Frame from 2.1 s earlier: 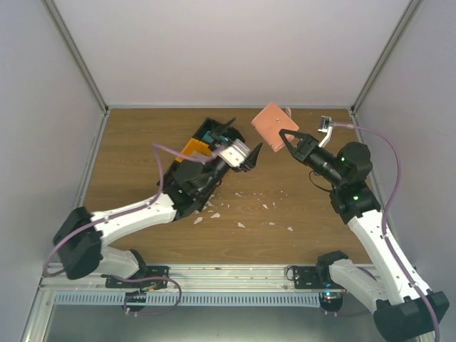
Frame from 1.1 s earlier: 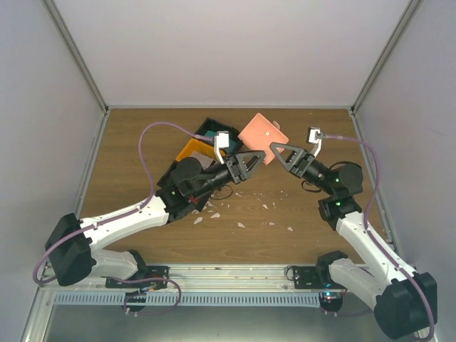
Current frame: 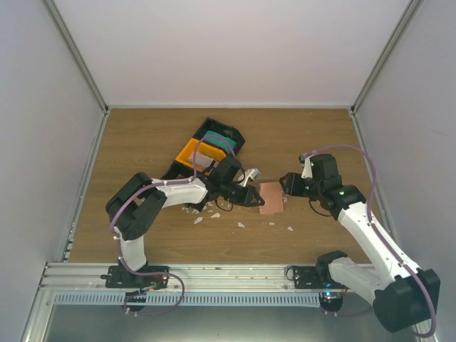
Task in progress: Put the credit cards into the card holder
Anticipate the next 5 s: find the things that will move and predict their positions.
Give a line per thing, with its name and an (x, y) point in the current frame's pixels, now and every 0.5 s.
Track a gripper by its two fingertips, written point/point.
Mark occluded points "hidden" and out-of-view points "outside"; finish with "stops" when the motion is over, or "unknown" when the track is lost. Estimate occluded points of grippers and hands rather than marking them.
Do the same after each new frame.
pink leather card holder: (271, 198) (266, 207) (262, 207) stops
robot's left gripper: (262, 203)/(263, 204) (254, 210)/(259, 211) (246, 207)/(253, 209) stops
robot's right gripper: (281, 180)/(293, 182) (280, 197)/(290, 199) (273, 203)/(281, 204) (277, 202)/(277, 202) (275, 202)/(277, 202) (271, 200)/(271, 200) (265, 201)/(266, 201) (263, 202)/(263, 202) stops

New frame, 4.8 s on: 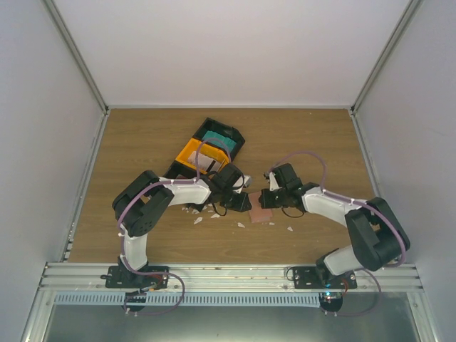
robot's right gripper: (260, 201)/(260, 201) (261, 203)/(262, 203) (260, 203)/(261, 203) (262, 207)/(262, 207) (261, 208)/(262, 208) (261, 209)/(261, 209) (261, 210)/(261, 210) (261, 205)/(267, 206) (266, 203)/(269, 203) (263, 213)/(267, 213) (262, 214)/(264, 213)

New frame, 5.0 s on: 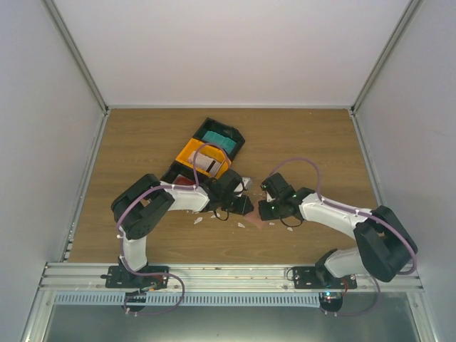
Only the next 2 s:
robot's left gripper: (250, 209)/(253, 210) (250, 210)/(254, 211) (248, 218)/(253, 220) (234, 199)/(250, 202) (185, 155)/(211, 159)
robot's right gripper: (262, 214)/(264, 213) (261, 211)/(268, 210) (264, 217)/(274, 219) (268, 200)/(282, 202) (304, 162)/(334, 170)

